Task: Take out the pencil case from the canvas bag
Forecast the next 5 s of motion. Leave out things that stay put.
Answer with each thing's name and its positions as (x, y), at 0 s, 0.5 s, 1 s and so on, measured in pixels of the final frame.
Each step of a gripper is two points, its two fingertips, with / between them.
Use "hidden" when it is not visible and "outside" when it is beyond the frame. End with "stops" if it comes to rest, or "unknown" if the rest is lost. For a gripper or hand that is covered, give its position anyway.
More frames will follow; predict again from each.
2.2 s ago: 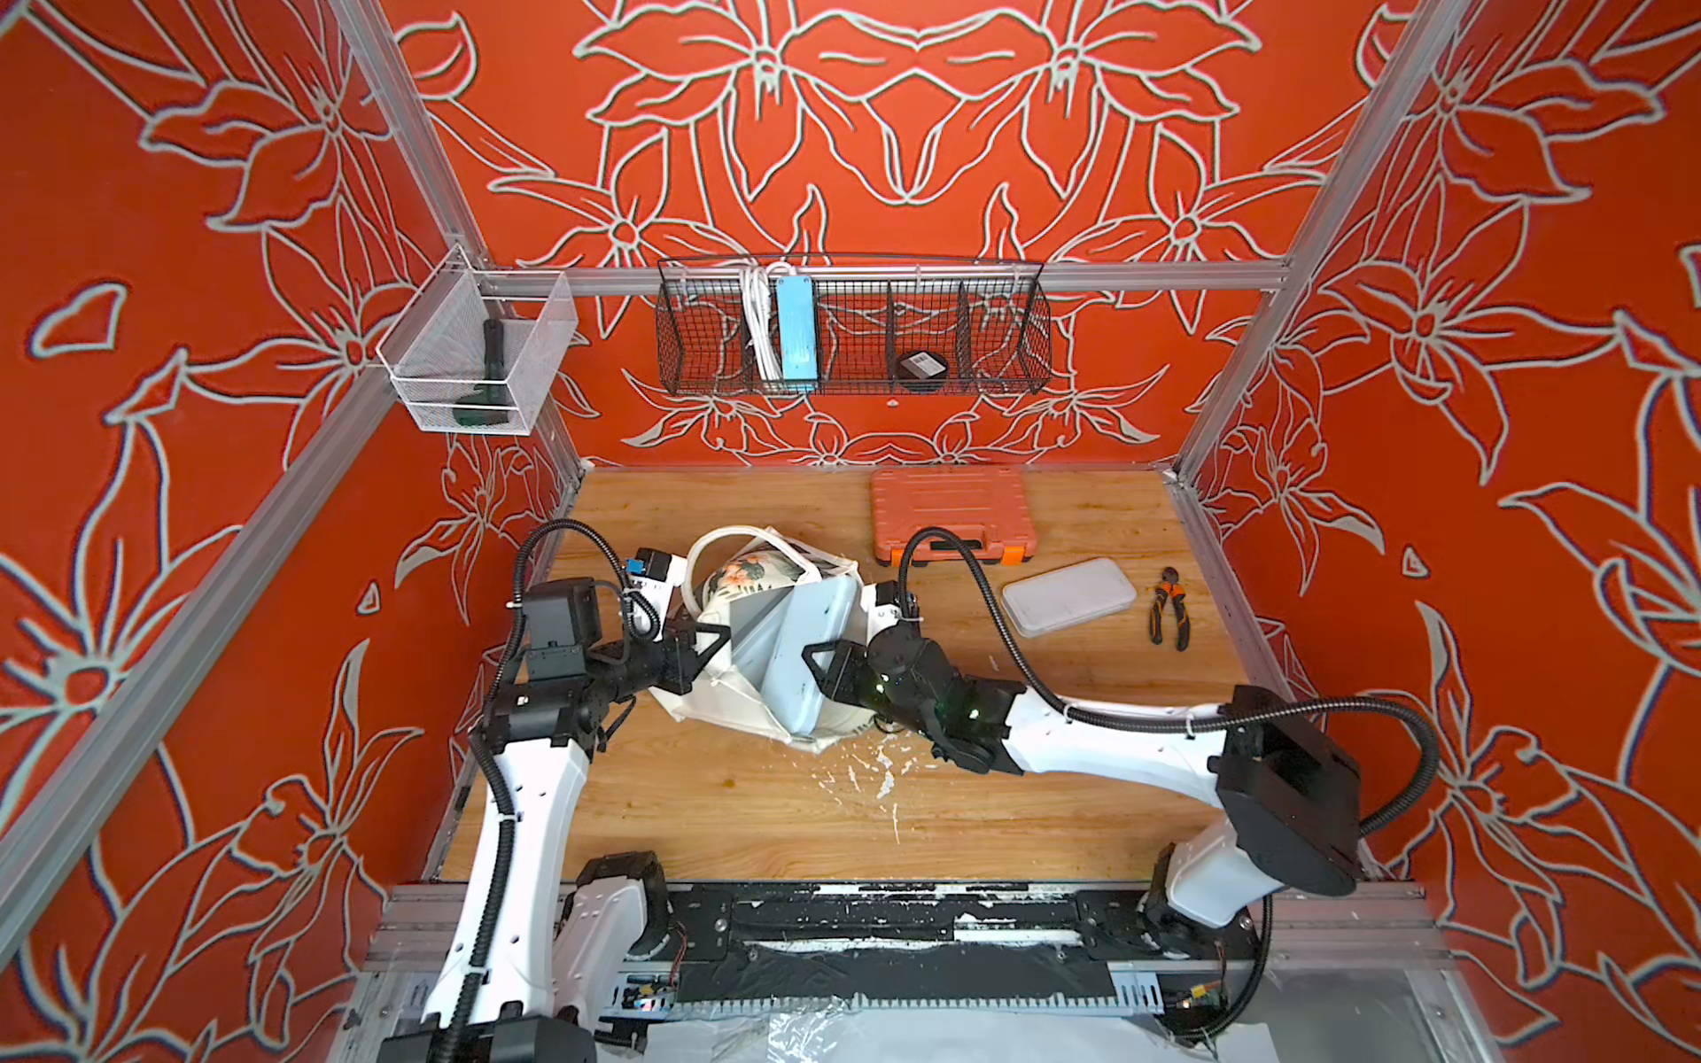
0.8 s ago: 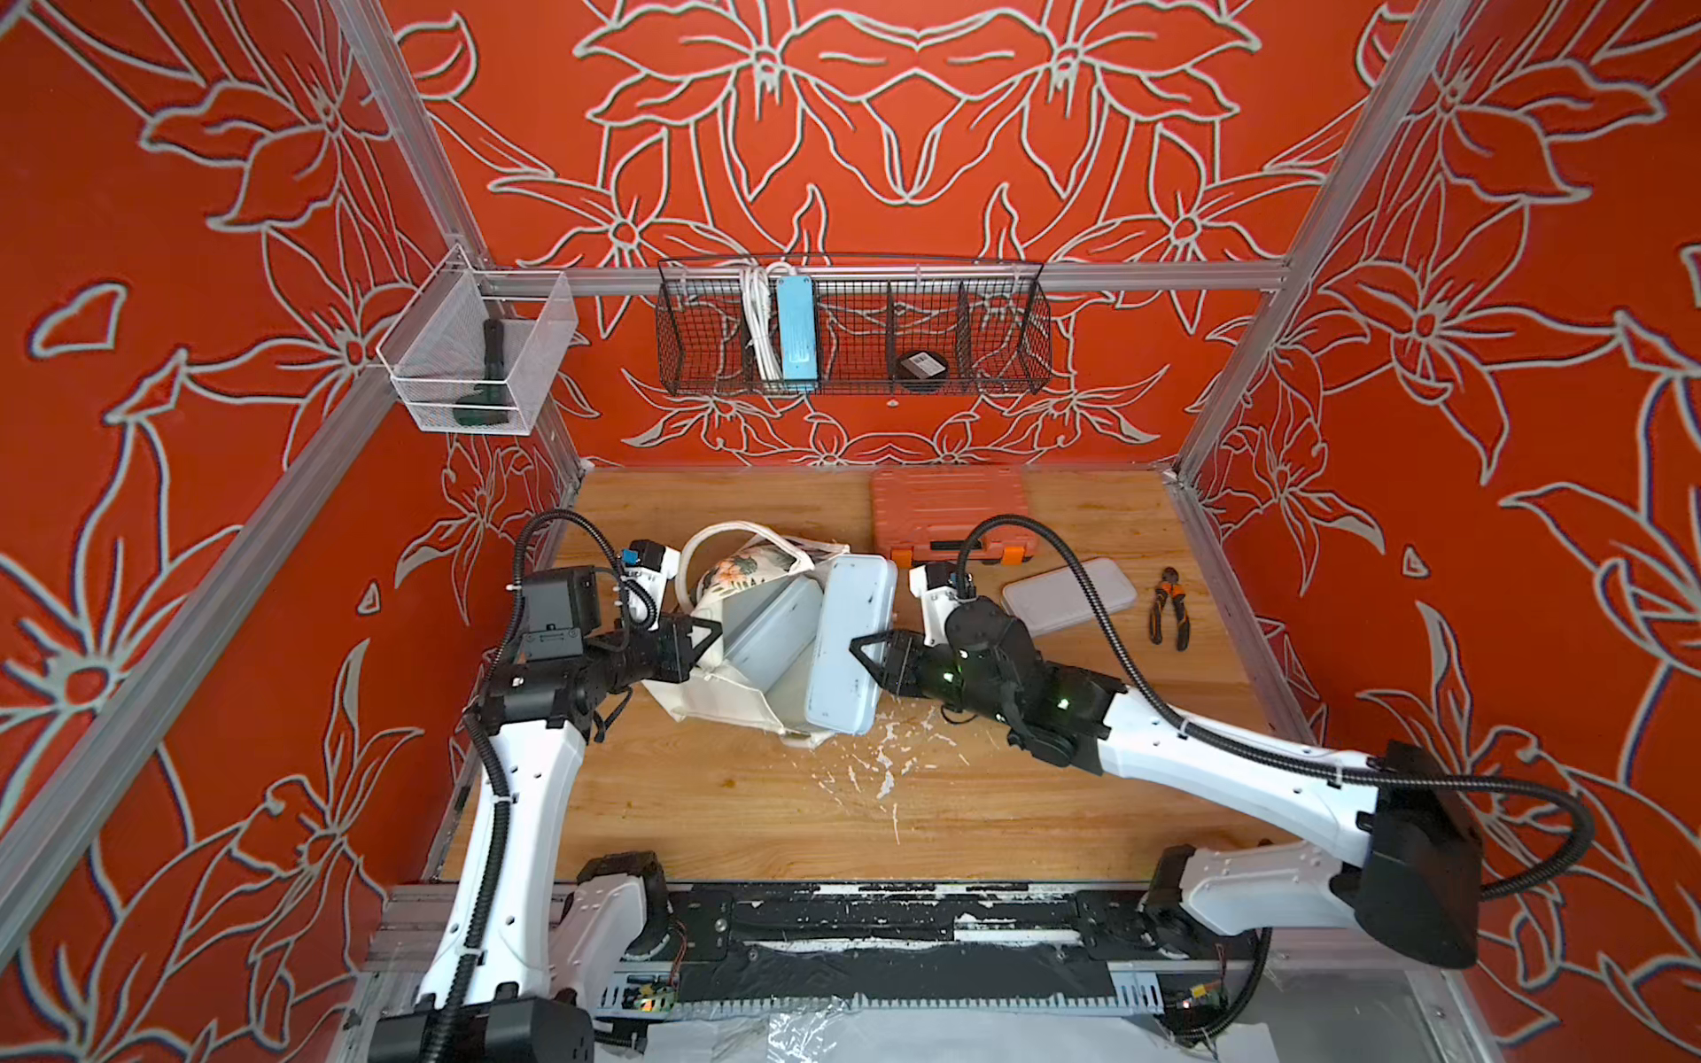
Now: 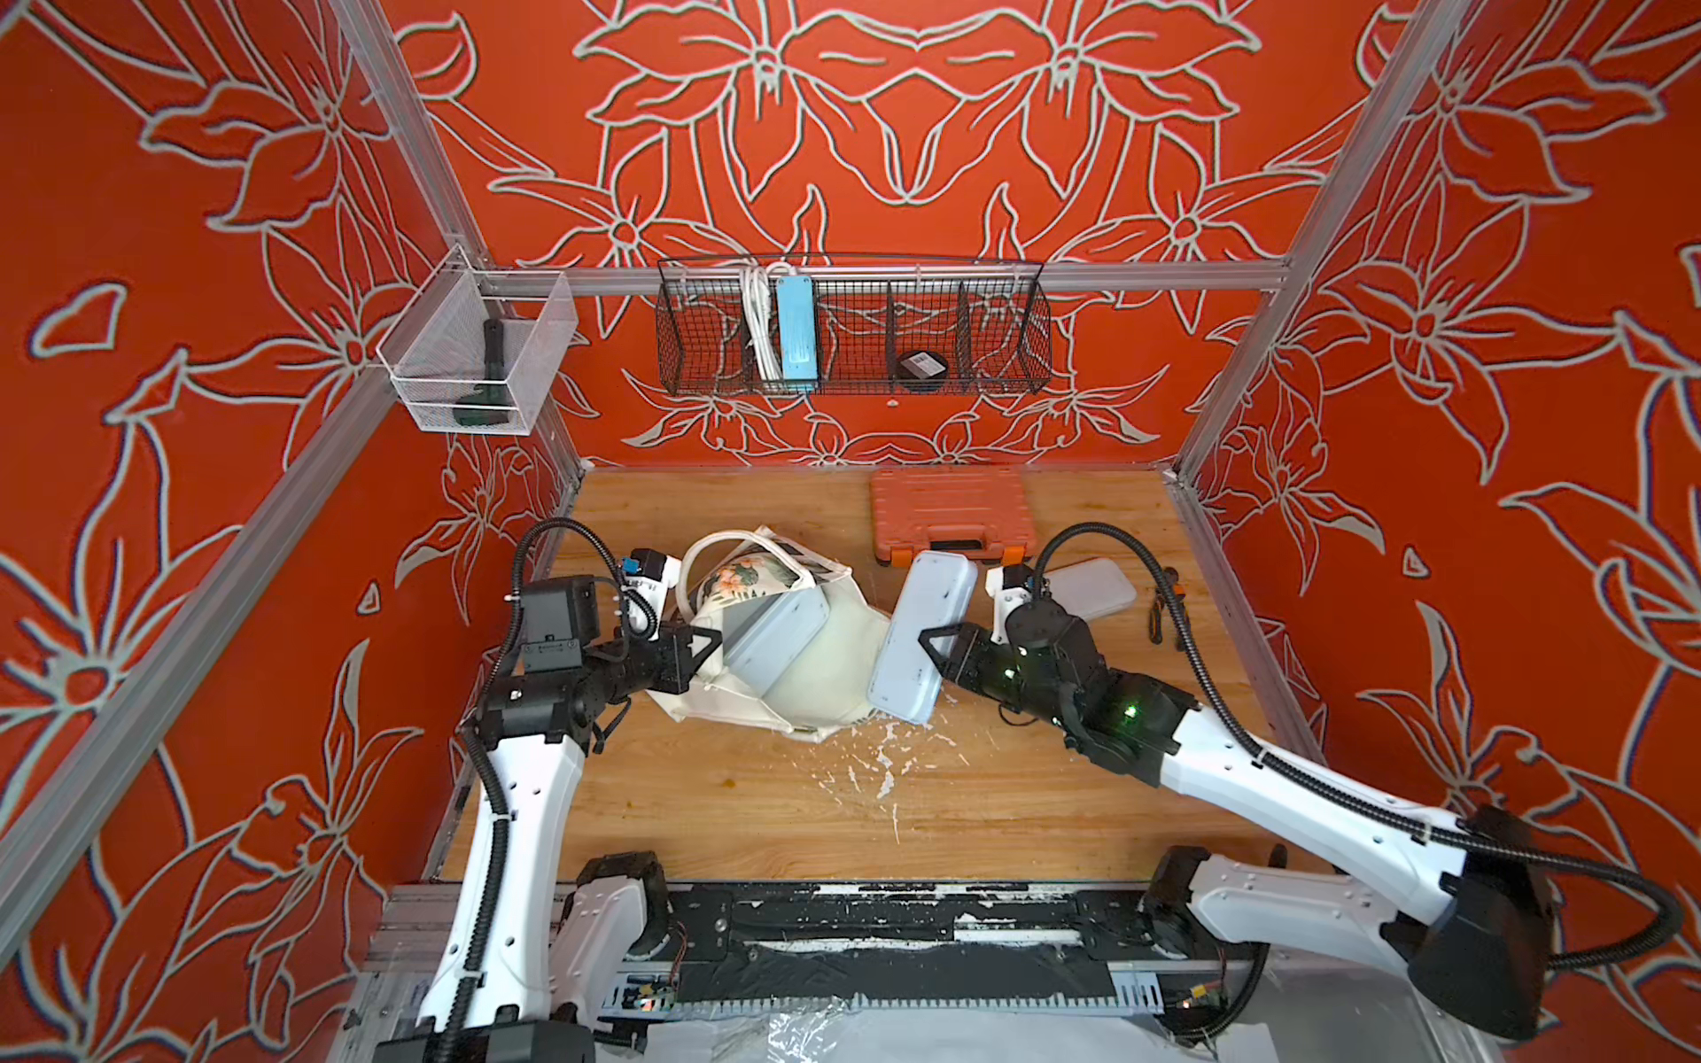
pale blue pencil case: (922, 635) (965, 635) (1025, 642) (1049, 654) (1065, 665) (1070, 679) stops
robot's right gripper: (920, 636)/(933, 643) (962, 634)/(975, 642) (1015, 641)/(1028, 653) (1048, 646)/(1060, 659) (1063, 664)/(1075, 678) (1076, 661)/(1085, 678) (1089, 673)/(1095, 691) (1085, 656)/(1089, 673) (1084, 663)/(1092, 688) (1082, 673)/(1097, 710) (1081, 671)/(1103, 723)

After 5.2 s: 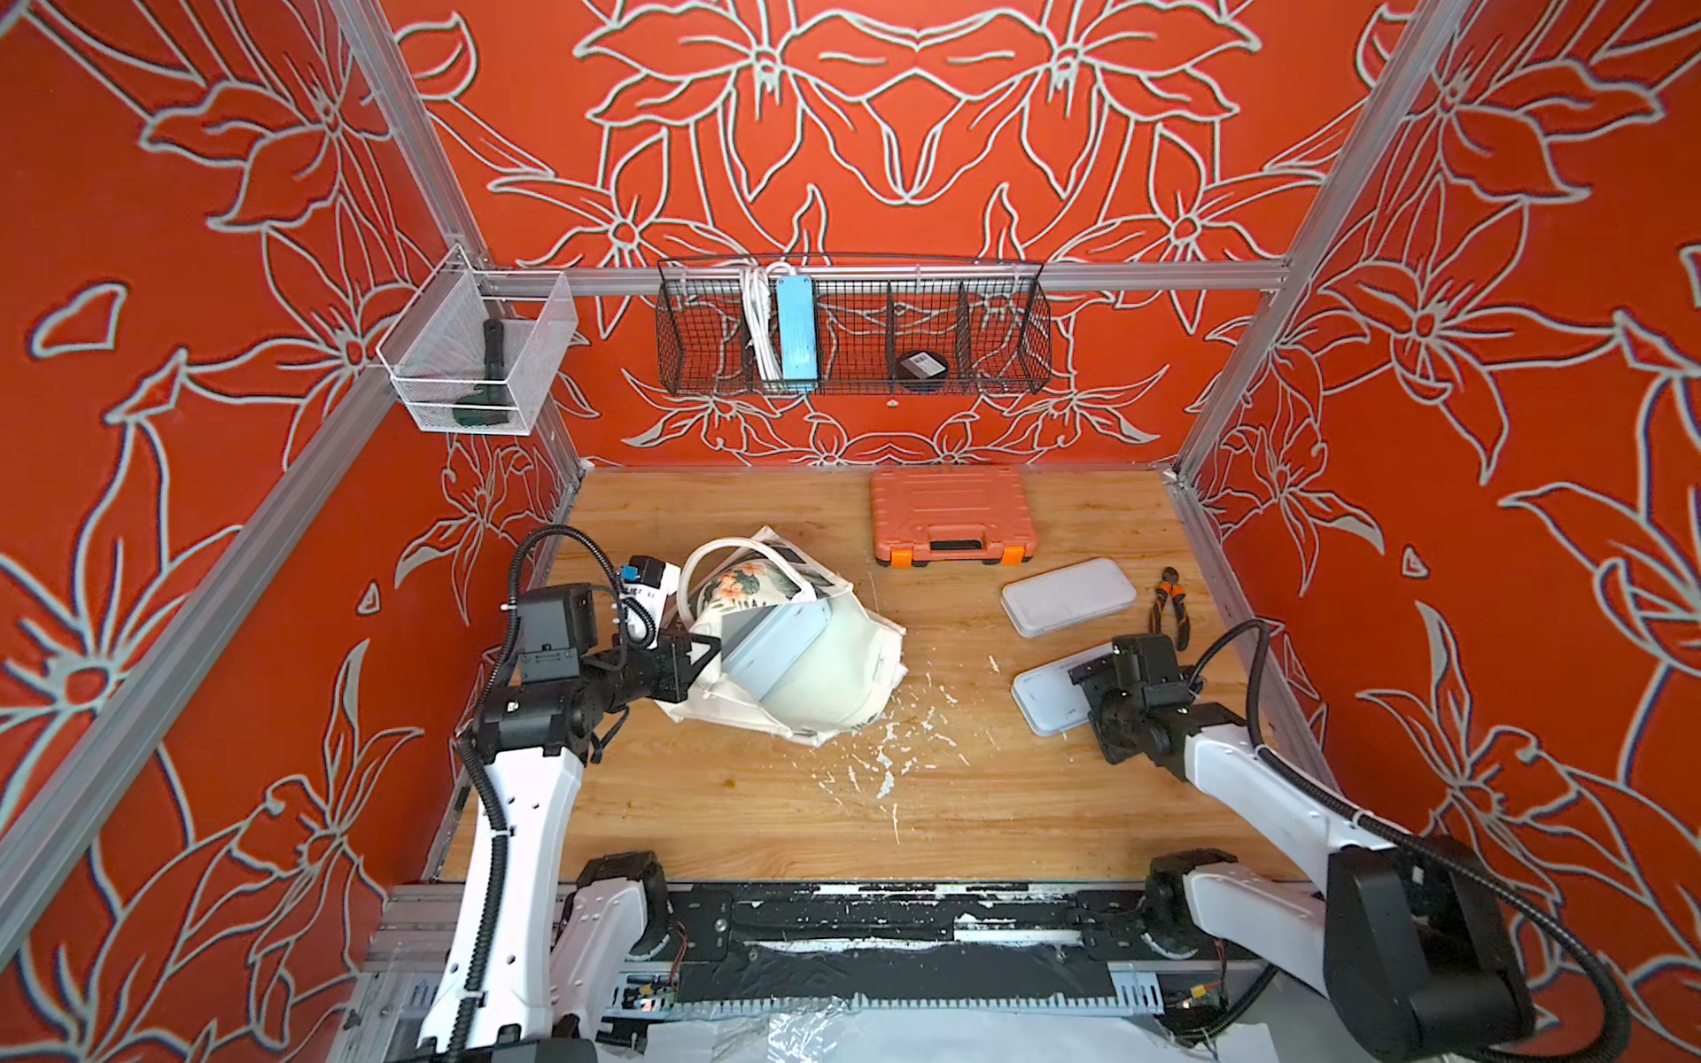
robot's right gripper: (1078, 671)/(1100, 723) (1065, 653)/(1084, 703) (1067, 656)/(1088, 706) (1061, 651)/(1095, 704) (1037, 654)/(1076, 703) (1008, 645)/(1050, 682) (941, 646)/(985, 664) (865, 673)/(913, 670) (802, 694)/(850, 683) (771, 708)/(817, 695) (755, 714)/(799, 703)

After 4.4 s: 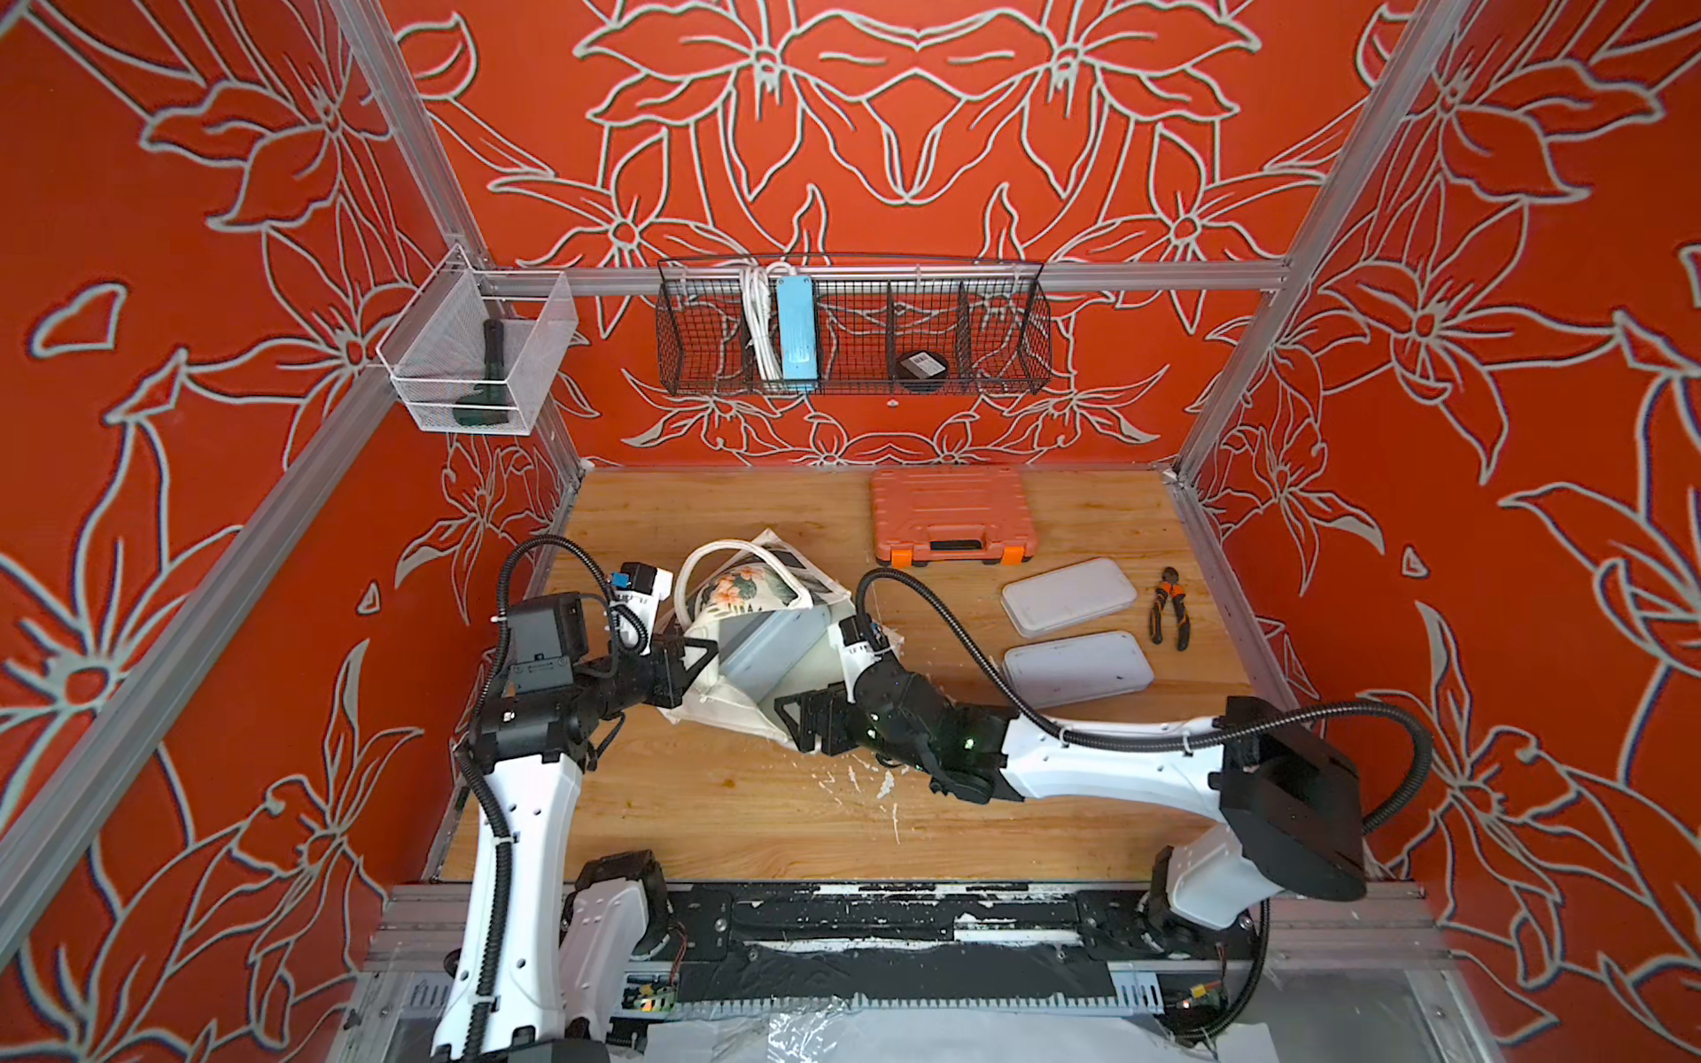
pale blue pencil case: (776, 651) (772, 655) (768, 664) (768, 673) (772, 684) stops
robot's right gripper: (773, 704)/(820, 692) (758, 709)/(802, 698) (737, 710)/(783, 707) (735, 685)/(781, 708) (734, 665)/(770, 704) (772, 658)/(799, 691) (818, 674)/(853, 703) (791, 671)/(827, 699) (768, 675)/(799, 702) (757, 673)/(777, 694) (762, 679)/(775, 691)

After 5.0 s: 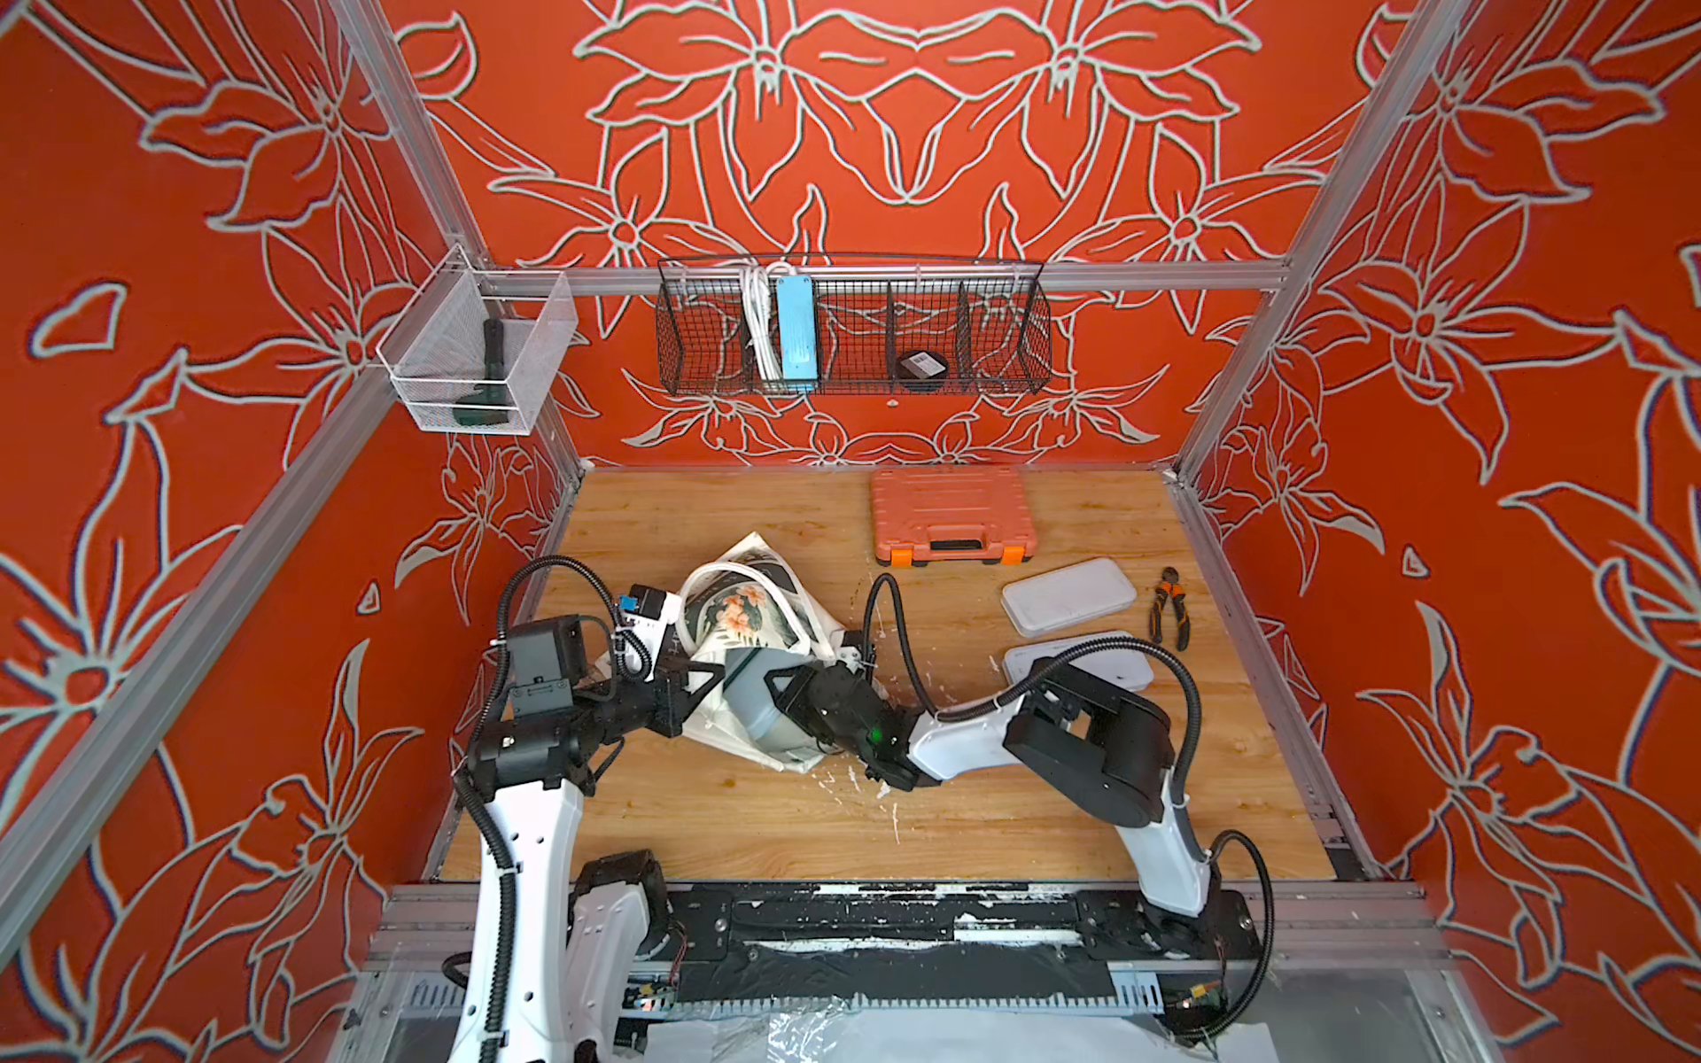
pale blue pencil case: (765, 694) (773, 688) (781, 692) (798, 696) (816, 693) (829, 688) (835, 688) (832, 675) (850, 666) (885, 659) (925, 652)
robot's right gripper: (762, 679)/(775, 691) (764, 679)/(775, 686) (771, 684)/(784, 689) (792, 694)/(806, 696) (809, 692)/(823, 692) (823, 695)/(837, 694) (831, 698)/(845, 695) (828, 686)/(840, 683) (846, 680)/(858, 677) (885, 667)/(897, 666) (910, 658)/(921, 658)

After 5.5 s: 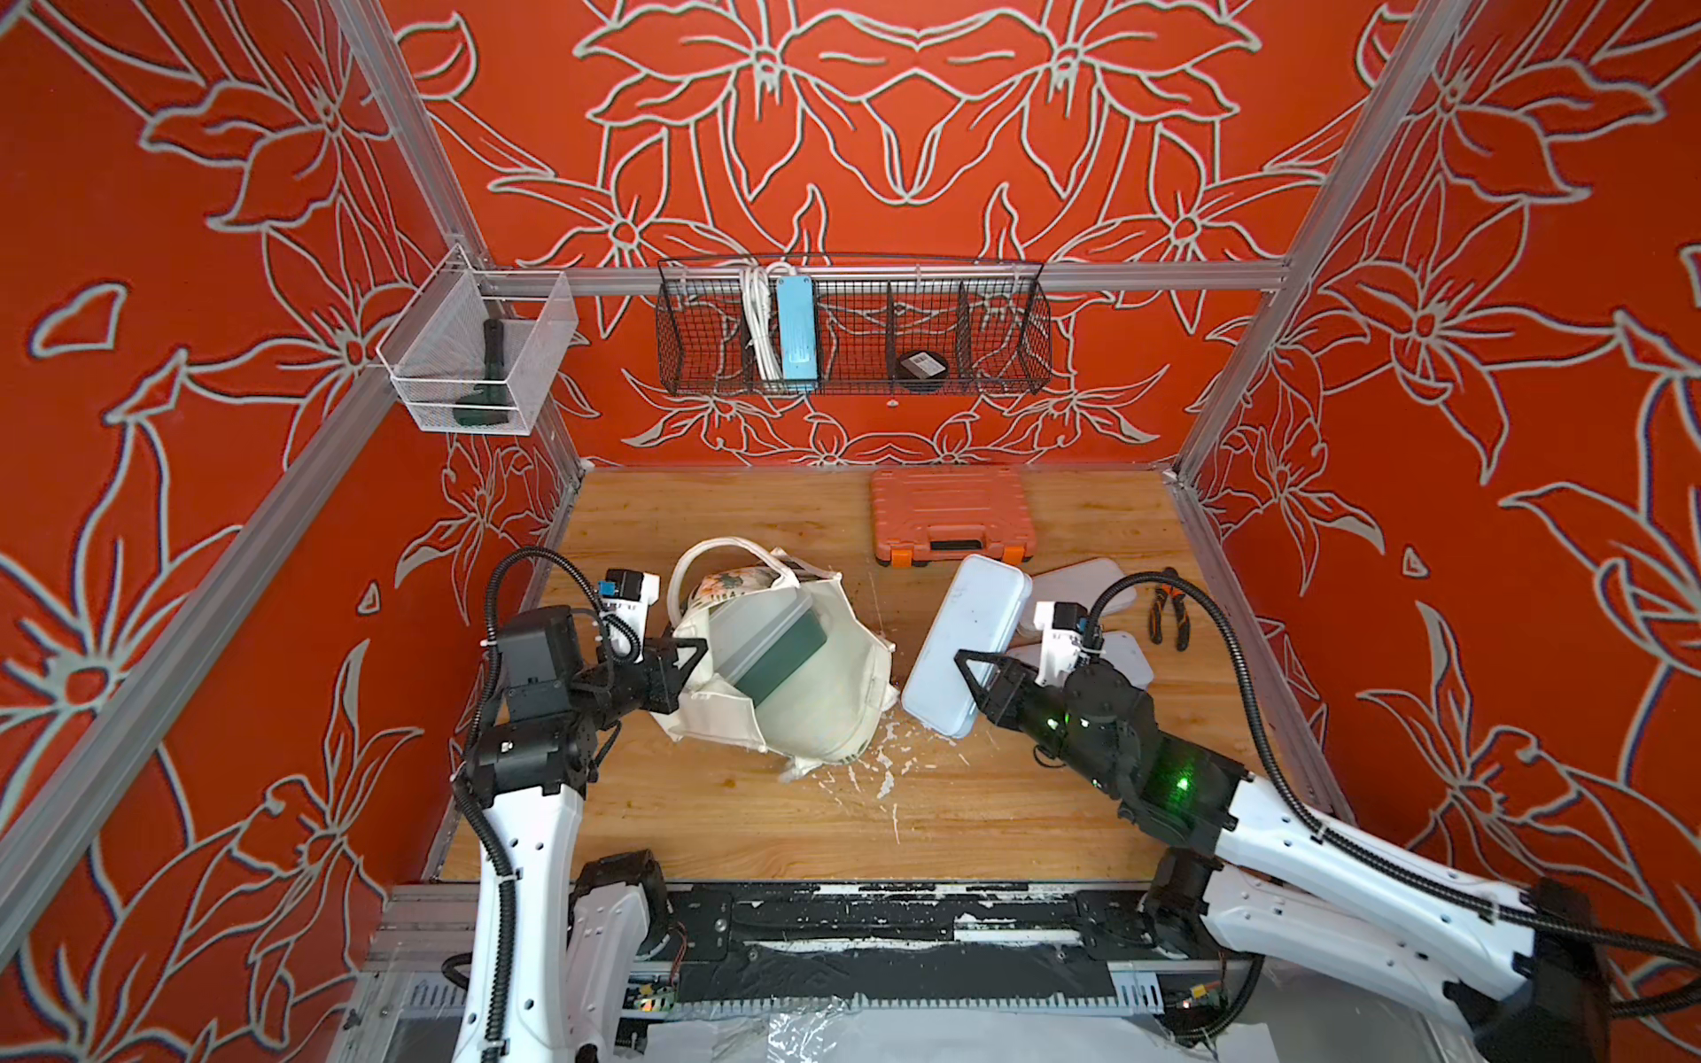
pale blue pencil case: (965, 646) (1016, 662) (1058, 681) (1091, 708) (1096, 730) (1100, 747) stops
robot's right gripper: (957, 656)/(968, 660) (1002, 668)/(1014, 676) (1041, 686)/(1053, 698) (1077, 713)/(1087, 728) (1087, 740)/(1095, 758) (1080, 742)/(1083, 761) (1081, 739)/(1083, 759) (1088, 743)/(1096, 787) (1088, 724)/(1108, 788) (1079, 703)/(1110, 766) (1055, 676)/(1097, 728)

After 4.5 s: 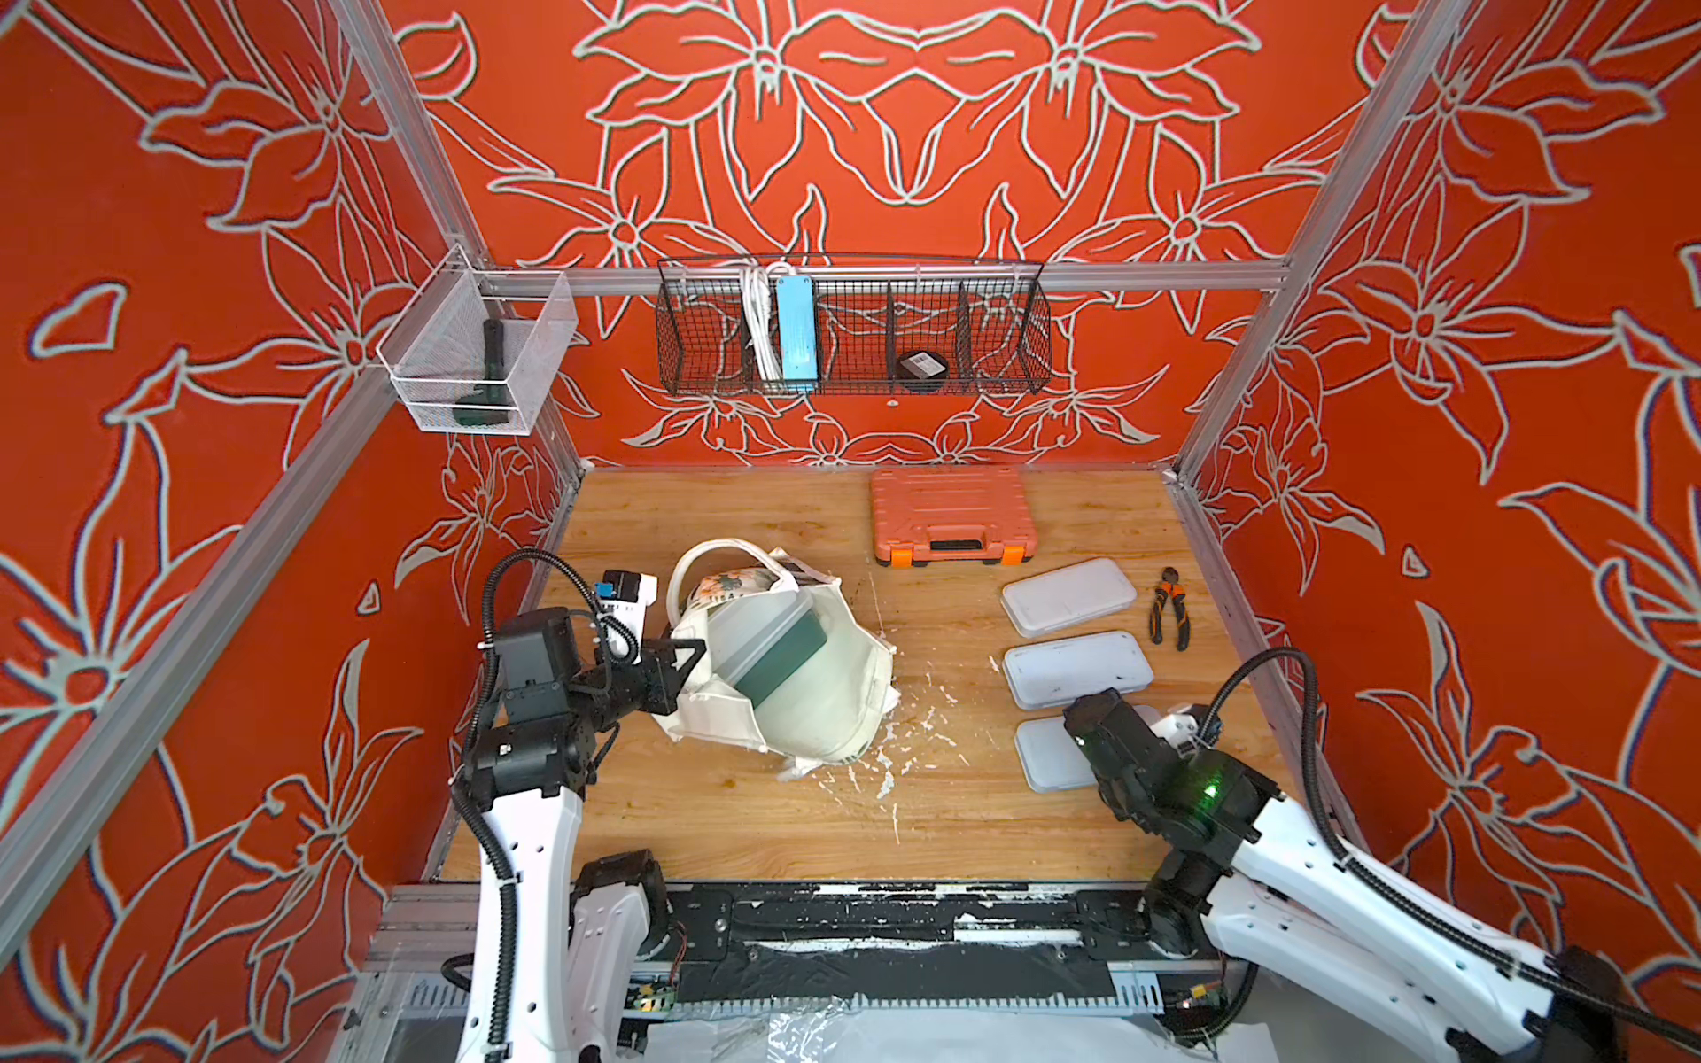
robot's right gripper: (1079, 703)/(1110, 766) (1055, 676)/(1097, 728) (1013, 657)/(1058, 697) (967, 637)/(1011, 662) (882, 647)/(927, 646) (813, 660)/(855, 648) (762, 681)/(800, 664) (765, 696)/(792, 687) (747, 724)/(776, 712) (727, 716)/(770, 716) (737, 659)/(785, 681)

